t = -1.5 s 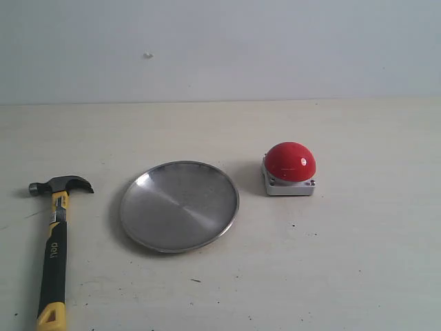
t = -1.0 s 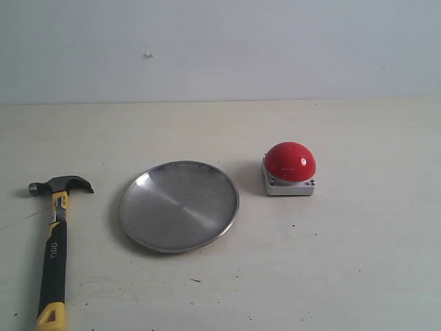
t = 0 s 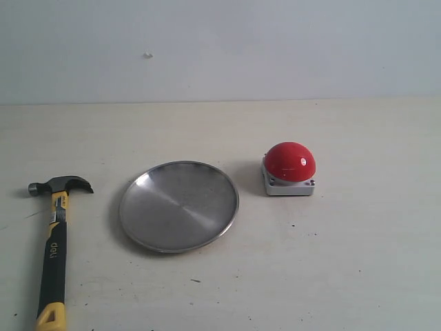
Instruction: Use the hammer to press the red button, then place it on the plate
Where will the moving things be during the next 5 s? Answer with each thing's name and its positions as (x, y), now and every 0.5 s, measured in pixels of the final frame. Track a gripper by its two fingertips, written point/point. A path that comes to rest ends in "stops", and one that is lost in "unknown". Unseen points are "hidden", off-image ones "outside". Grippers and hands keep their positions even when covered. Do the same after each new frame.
black and yellow claw hammer: (56, 247) (56, 247) (56, 247) (56, 247) (56, 247) (52, 247) (48, 246) (44, 244) (41, 231) (40, 219) (40, 212)
left gripper: outside outside (14, 234)/(32, 230) (24, 227)/(62, 219) (35, 223)/(69, 215) (38, 225)/(68, 219) (40, 229)/(65, 226) (40, 230)/(62, 229) (40, 219)/(62, 217) (42, 208)/(65, 208) (43, 202)/(66, 203)

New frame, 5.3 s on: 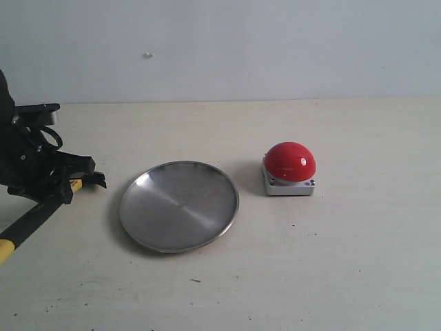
black and yellow claw hammer: (42, 212) (54, 209) (59, 208) (59, 207) (61, 204) (72, 212) (84, 216) (93, 218) (96, 219) (92, 221) (87, 228)
left gripper: (45, 202)/(68, 203) (58, 197)/(81, 196) (63, 195)/(85, 193) (64, 195)/(87, 193) (66, 192)/(89, 190) (73, 200)/(93, 197) (82, 206)/(101, 199) (89, 210)/(108, 200) (92, 211)/(109, 200) (89, 210)/(107, 200) (88, 218)/(106, 208)
right gripper: outside (438, 195)/(433, 188) (381, 224)/(369, 207) (210, 236)/(202, 218) (109, 249)/(105, 234) (112, 251)/(108, 237) (109, 221)/(94, 205) (110, 216)/(82, 193) (110, 241)/(80, 208) (104, 243)/(69, 215) (107, 260)/(71, 231)

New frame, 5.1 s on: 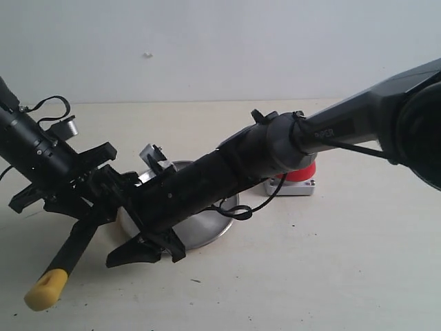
black and yellow claw hammer: (85, 230) (87, 227) (89, 226) (89, 226) (90, 231) (90, 236) (91, 239) (92, 241) (97, 238) (100, 236) (104, 241)
left gripper: (87, 220)/(105, 210) (88, 219)/(106, 208) (89, 219)/(107, 208) (91, 218)/(109, 207) (92, 218)/(110, 207) (93, 219)/(112, 208) (92, 222)/(115, 207) (92, 226)/(121, 203) (91, 230)/(122, 202) (73, 223)/(104, 200) (59, 203)/(75, 188)
right gripper: (107, 263)/(72, 234) (96, 259)/(65, 228) (85, 253)/(65, 232) (84, 257)/(62, 234) (85, 256)/(62, 239) (87, 256)/(63, 245) (89, 259)/(64, 249) (91, 261)/(66, 252) (96, 259)/(70, 249) (100, 257)/(73, 247) (108, 263)/(79, 257)

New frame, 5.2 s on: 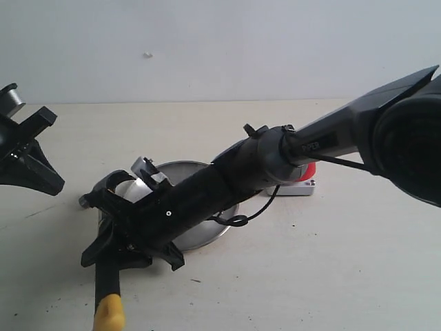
black and yellow claw hammer: (107, 244) (112, 228) (118, 223) (123, 210) (114, 189) (165, 157) (217, 125) (271, 142) (325, 159) (352, 169) (357, 172)
left gripper: (56, 193)/(63, 182) (41, 181)/(49, 169) (36, 184)/(45, 172) (32, 185)/(41, 174) (3, 185)/(11, 173) outside outside outside outside outside outside
right gripper: (114, 267)/(83, 263) (121, 252)/(100, 251) (132, 242)/(113, 246) (138, 226)/(122, 234) (129, 204)/(112, 211) (165, 174)/(142, 177) (201, 144)/(172, 143) (254, 160)/(227, 160) (307, 176)/(282, 178) (334, 186)/(309, 188) (338, 189)/(314, 191)

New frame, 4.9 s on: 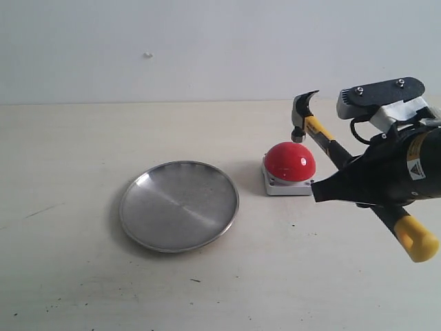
black and yellow claw hammer: (358, 175) (354, 161) (360, 93) (314, 136) (269, 180) (238, 174) (229, 156) (206, 180) (174, 176) (165, 193) (166, 204)
right gripper: (339, 192)/(314, 194) (336, 179)/(311, 181) (342, 108)/(319, 107) (294, 148)/(277, 136) (246, 187)/(235, 165) (223, 189)/(204, 181) (213, 170)/(192, 151) (184, 187)/(163, 154) (151, 177)/(144, 139) (143, 191)/(141, 157) (143, 201)/(148, 170)

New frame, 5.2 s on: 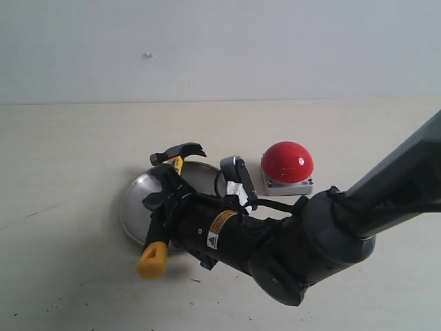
black and yellow claw hammer: (166, 205) (181, 198) (181, 200) (181, 204) (182, 212) (181, 217) (178, 207) (173, 201) (181, 179) (171, 164) (178, 179)
round steel plate: (179, 206) (181, 206) (183, 205) (186, 203) stops
right gripper: (144, 203)/(152, 172) (161, 194)/(172, 163) (160, 195)/(171, 164) (158, 199)/(169, 167) (157, 202)/(170, 170) (154, 198)/(173, 167) (155, 191)/(171, 155) (153, 197)/(164, 159) (162, 174)/(172, 139) (151, 160)/(164, 124) (160, 177)/(165, 139)

